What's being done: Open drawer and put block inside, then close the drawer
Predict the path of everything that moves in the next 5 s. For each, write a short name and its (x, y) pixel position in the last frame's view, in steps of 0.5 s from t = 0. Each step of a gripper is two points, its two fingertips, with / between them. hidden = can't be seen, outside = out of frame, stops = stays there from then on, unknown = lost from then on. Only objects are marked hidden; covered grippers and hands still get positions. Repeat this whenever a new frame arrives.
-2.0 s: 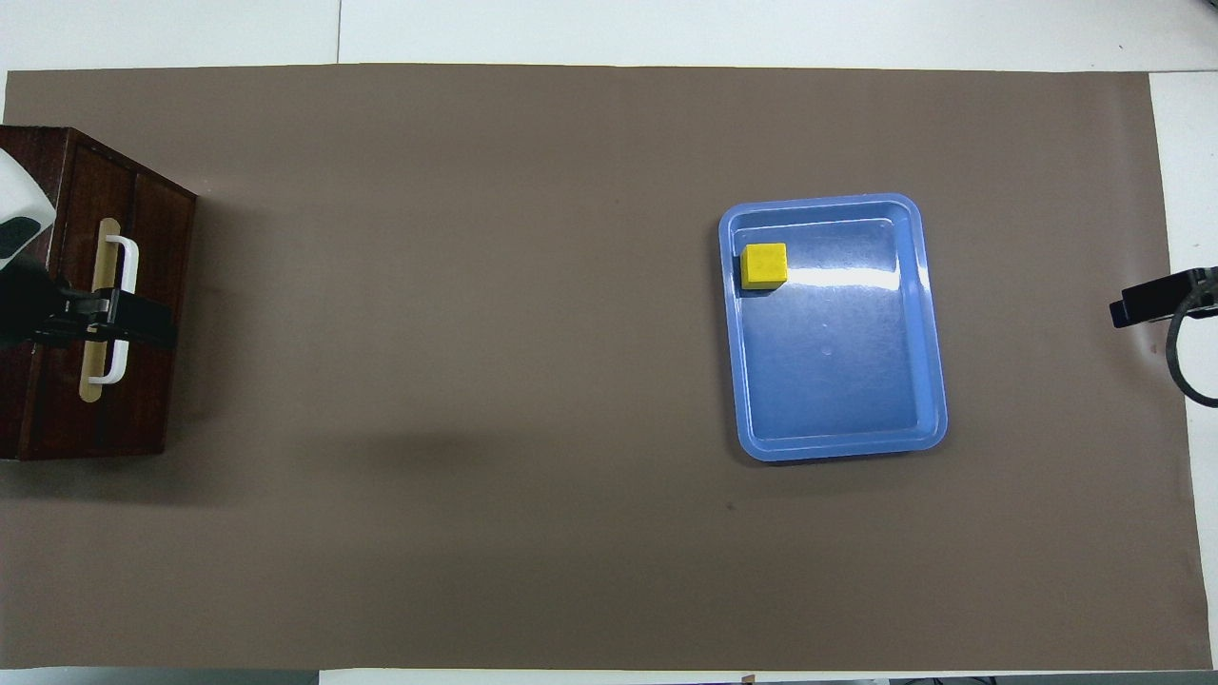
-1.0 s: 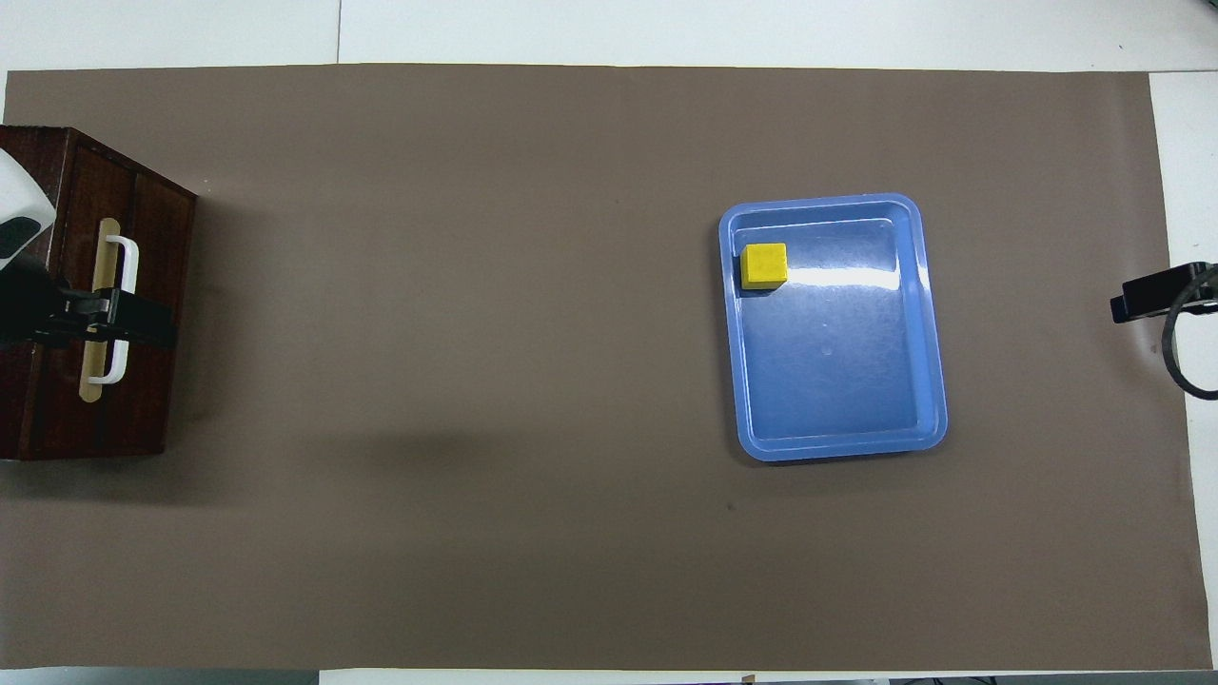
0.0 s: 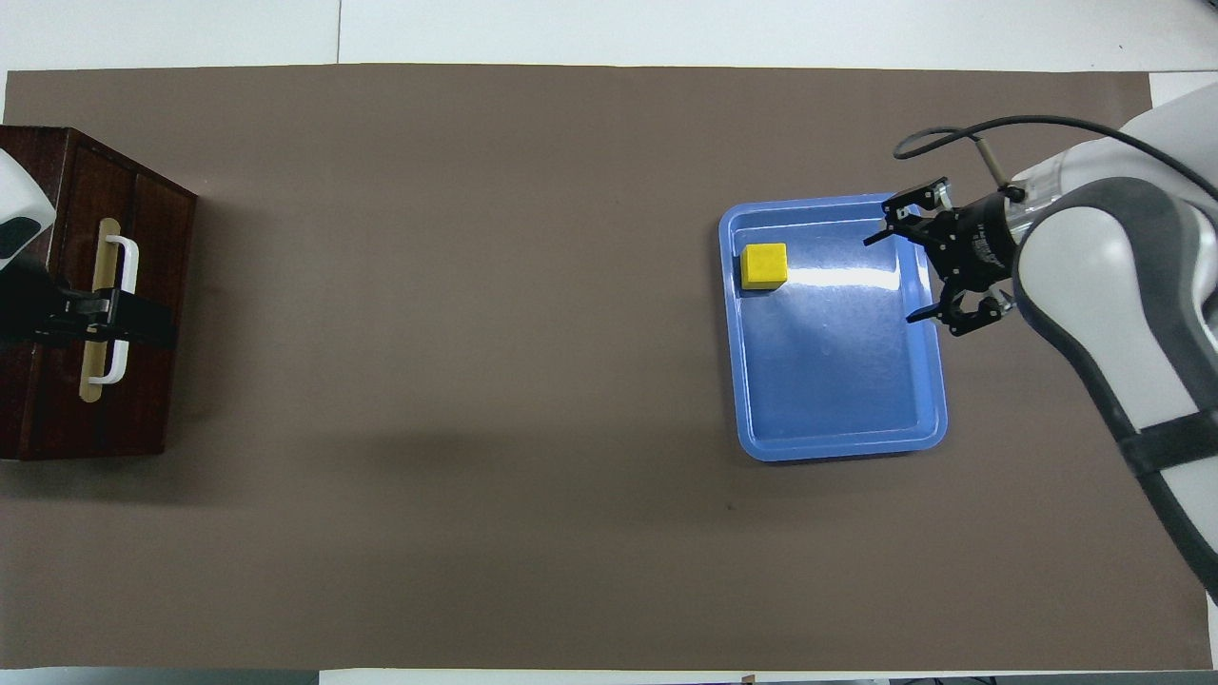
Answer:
robot's left gripper: (166, 336)/(66, 336) (166, 336)/(66, 336) (166, 336)/(66, 336) (166, 336)/(66, 336) (163, 333)/(62, 334) (153, 306)/(41, 292) (197, 298)/(99, 275) (214, 316)/(123, 293) (194, 319)/(102, 298) (199, 320)/(106, 307) (176, 315)/(82, 304)
robot's right gripper: (896, 313)/(859, 242) (813, 303)/(798, 232) (800, 294)/(788, 227) (794, 294)/(784, 228) (789, 292)/(780, 227) (782, 296)/(773, 231) (776, 299)/(767, 234) (777, 299)/(768, 234) (778, 296)/(769, 235) (765, 285)/(761, 248) (765, 282)/(759, 243)

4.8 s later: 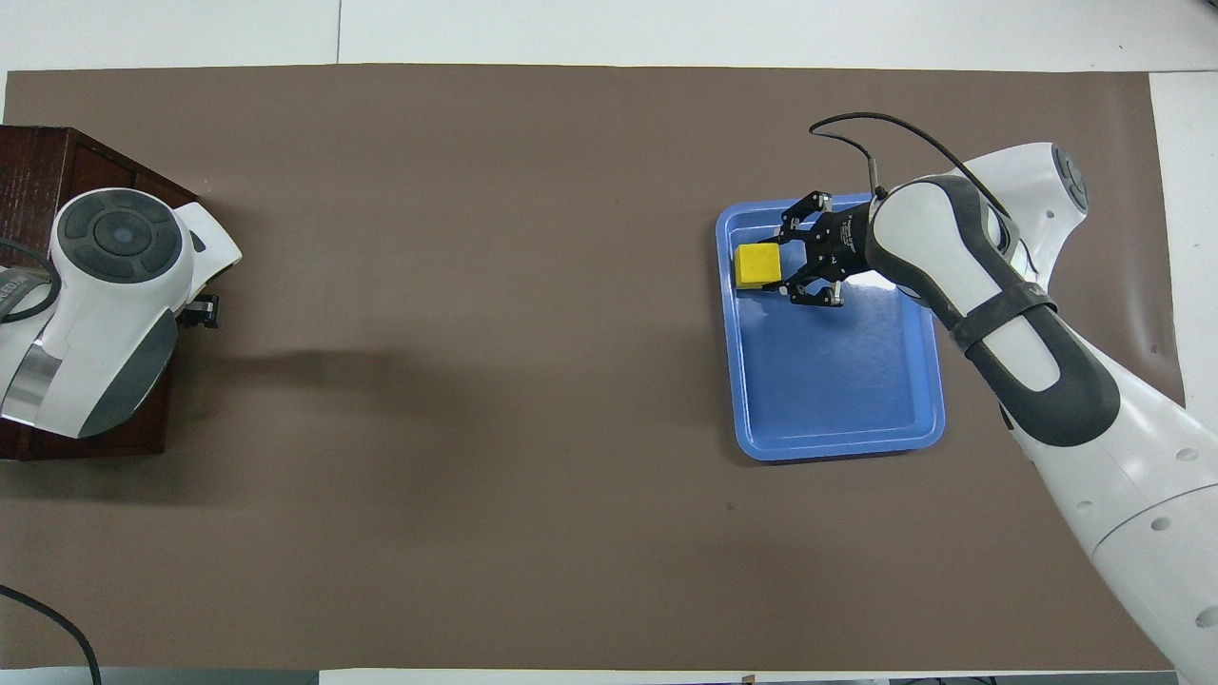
yellow block: (757, 264) (766, 253) (778, 242) (792, 232) (782, 232) (782, 236) stops
wooden drawer with white handle: (86, 301) (86, 301) (86, 301) (86, 301) (86, 301) (86, 301) (86, 301) (93, 301) (107, 300) (122, 299) (131, 299)
robot's left gripper: (185, 318)/(91, 308) (179, 314)/(86, 302) (190, 315)/(101, 300) (194, 311)/(105, 295) (200, 306)/(112, 289) (205, 303)/(119, 282) (206, 303)/(120, 281) (221, 302)/(137, 278) (261, 302)/(179, 278) (290, 304)/(210, 279) (308, 306)/(230, 279)
robot's right gripper: (765, 284)/(761, 247) (770, 272)/(763, 232) (804, 267)/(790, 218) (812, 259)/(798, 203) (796, 263)/(784, 205) (798, 263)/(786, 204) (798, 274)/(787, 218) stops

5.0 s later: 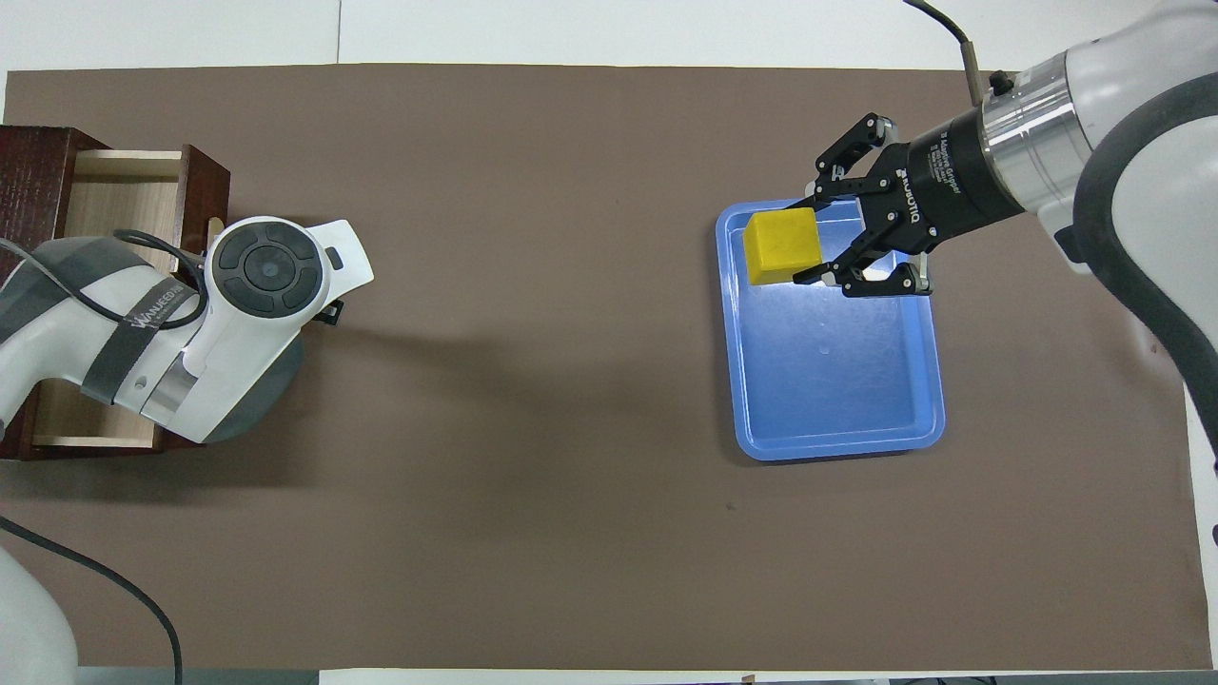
yellow block: (782, 245) (782, 245) (782, 245) (782, 245) (782, 245) (782, 245) (746, 245) (624, 252) (502, 275) (493, 285) (489, 293)
robot's left gripper: (308, 306)/(231, 279) (313, 307)/(235, 279) (317, 307)/(240, 279) (305, 303)/(226, 269) (292, 283)/(202, 254) (266, 256)/(169, 274) (292, 241)/(215, 299) (305, 239)/(265, 326) (379, 237)/(351, 324) (412, 211)/(394, 300) (435, 221)/(424, 311)
robot's right gripper: (798, 275)/(787, 219) (798, 275)/(787, 219) (798, 275)/(787, 219) (798, 275)/(787, 219) (798, 275)/(787, 219) (798, 275)/(787, 219) (788, 271)/(777, 215) (640, 282)/(635, 225) (516, 304)/(514, 248) (510, 315)/(506, 259) (506, 322)/(503, 266)

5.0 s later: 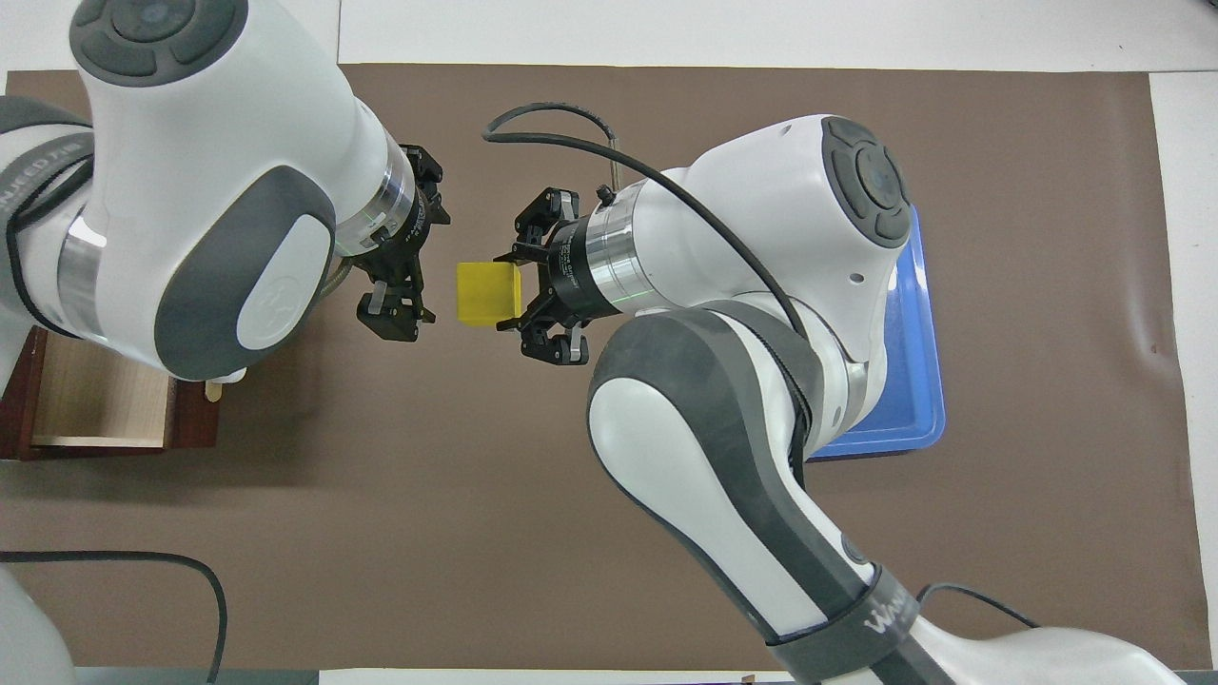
yellow block: (489, 293) (489, 293) (489, 293) (489, 293) (491, 291) (491, 291) (483, 288) (481, 287) (475, 286) (340, 255) (173, 252)
robot's left gripper: (435, 220)/(424, 311) (457, 229)/(448, 321) (469, 241)/(461, 330) (474, 252)/(467, 329) (473, 265)/(468, 321) (473, 265)/(468, 320) (464, 261)/(461, 317) (463, 260)/(459, 316) (460, 259)/(455, 314) (335, 225)/(323, 279) (141, 223)/(123, 275)
robot's right gripper: (506, 322)/(503, 266) (506, 322)/(504, 267) (507, 323)/(504, 268) (507, 323)/(504, 268) (507, 321)/(505, 266) (507, 321)/(505, 266) (510, 339)/(508, 252) (520, 342)/(518, 248) (650, 270)/(655, 178) (869, 245)/(847, 151) (1063, 272)/(980, 217)

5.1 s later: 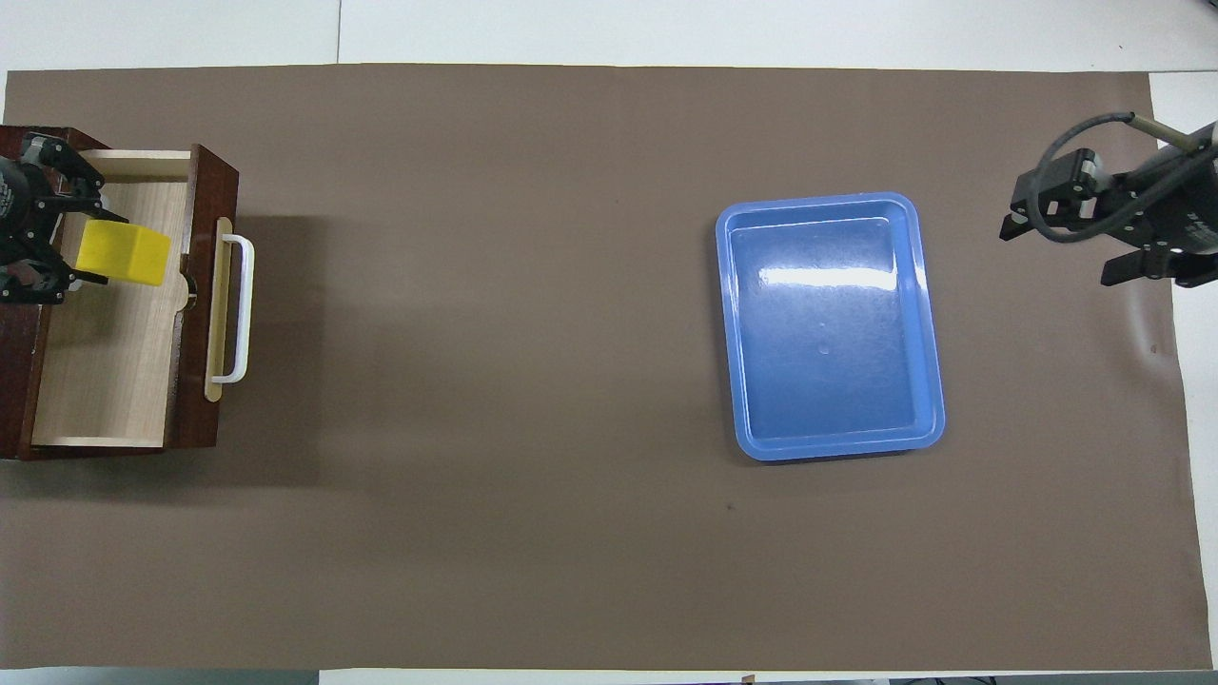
yellow block: (124, 251) (94, 271) (105, 296) (122, 307) (141, 312) (147, 317) stops
robot's left gripper: (112, 225)/(95, 276) (83, 243)/(69, 293) (94, 271)/(81, 319) (108, 284)/(99, 331) (129, 290)/(122, 335) (138, 294)/(130, 340) (144, 298)/(136, 343) (145, 301)/(137, 346) (132, 278)/(119, 356) (150, 246)/(132, 335) (259, 252)/(243, 336)
robot's right gripper: (1113, 270)/(1016, 231) outside/(1149, 323) (1196, 319)/(1091, 326) (1214, 312)/(1106, 317) stops

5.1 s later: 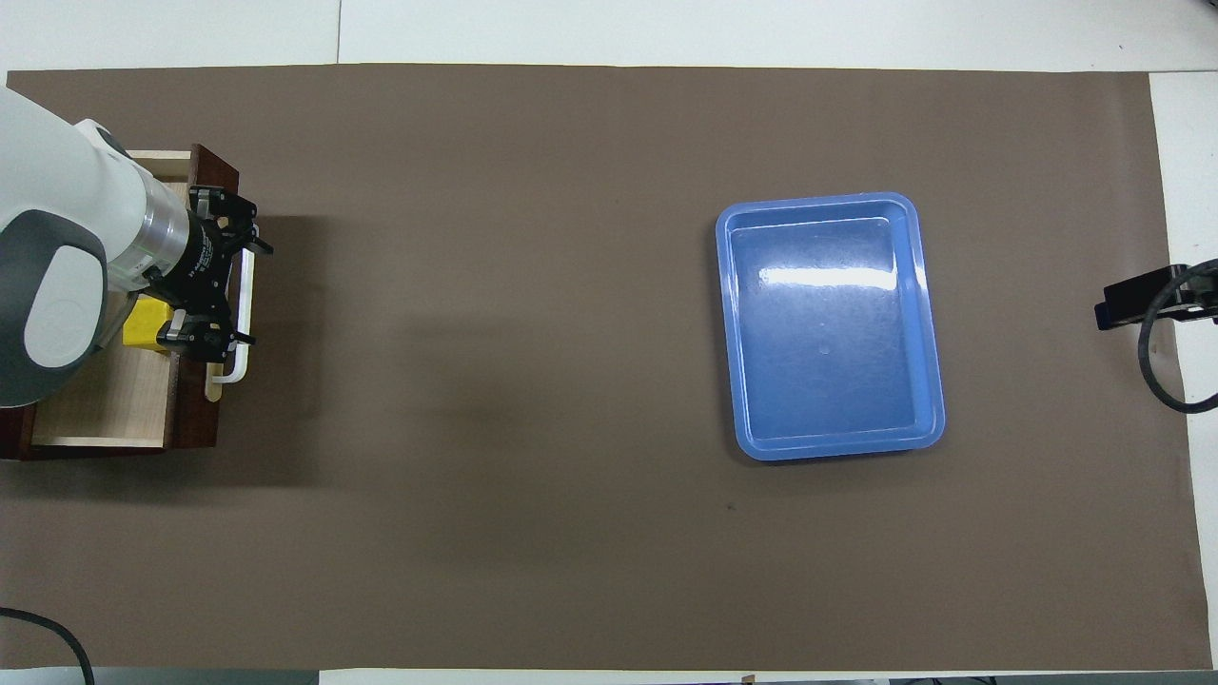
yellow block: (152, 323) (152, 323) (145, 323) (120, 323) hidden hidden hidden hidden hidden hidden hidden
wooden drawer with white handle: (135, 299) (135, 299) (132, 302) (122, 303) (86, 301) stops
robot's left gripper: (262, 253)/(247, 335) (248, 260)/(234, 339) (206, 261)/(190, 338) (155, 260)/(139, 339) (81, 266)/(64, 346) (80, 264)/(55, 343) (56, 266)/outside (86, 290)/outside (173, 279)/(78, 308) (121, 299)/(21, 311) (97, 304)/outside

